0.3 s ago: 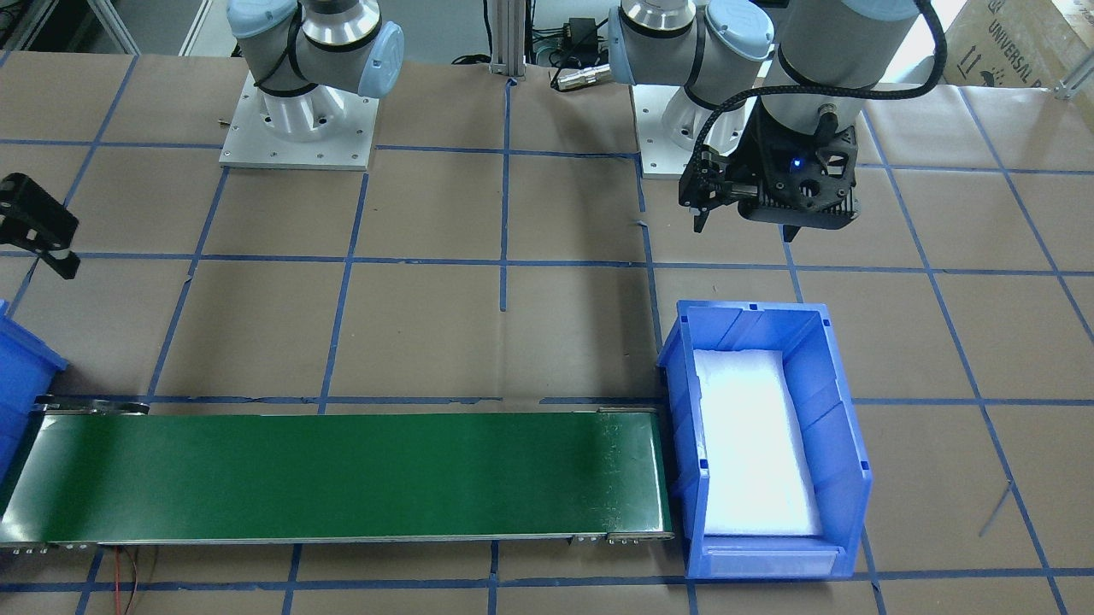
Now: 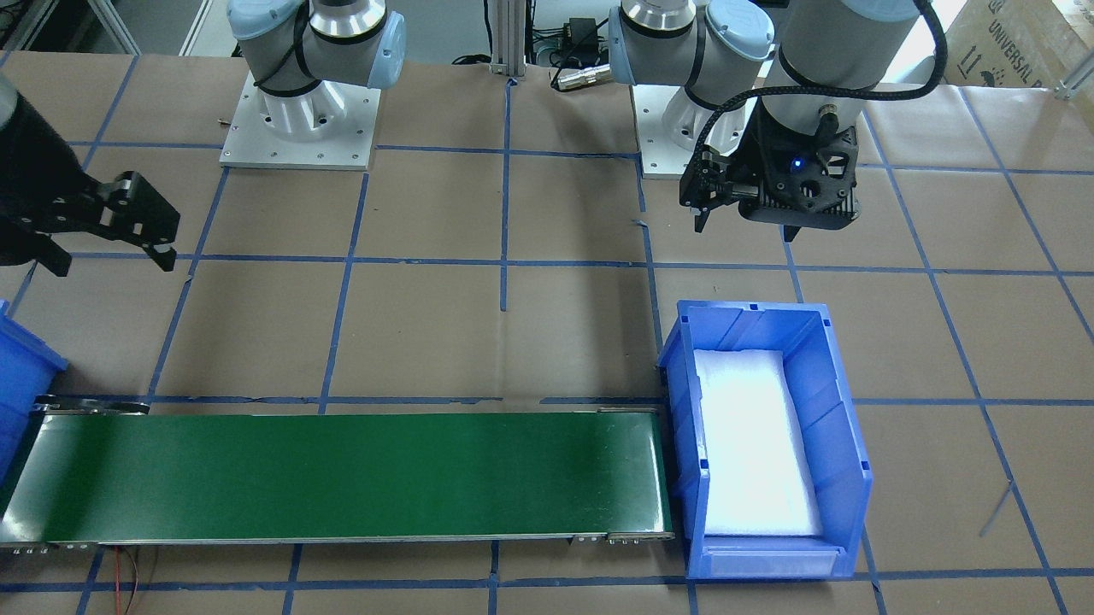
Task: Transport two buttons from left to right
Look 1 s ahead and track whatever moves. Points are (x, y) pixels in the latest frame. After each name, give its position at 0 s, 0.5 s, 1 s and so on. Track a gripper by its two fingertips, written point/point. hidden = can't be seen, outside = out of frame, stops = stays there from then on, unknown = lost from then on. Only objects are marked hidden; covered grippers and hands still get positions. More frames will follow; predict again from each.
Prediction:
robot's right gripper: (167, 271)/(70, 275) (265, 263)/(172, 274) (304, 263)/(215, 274)

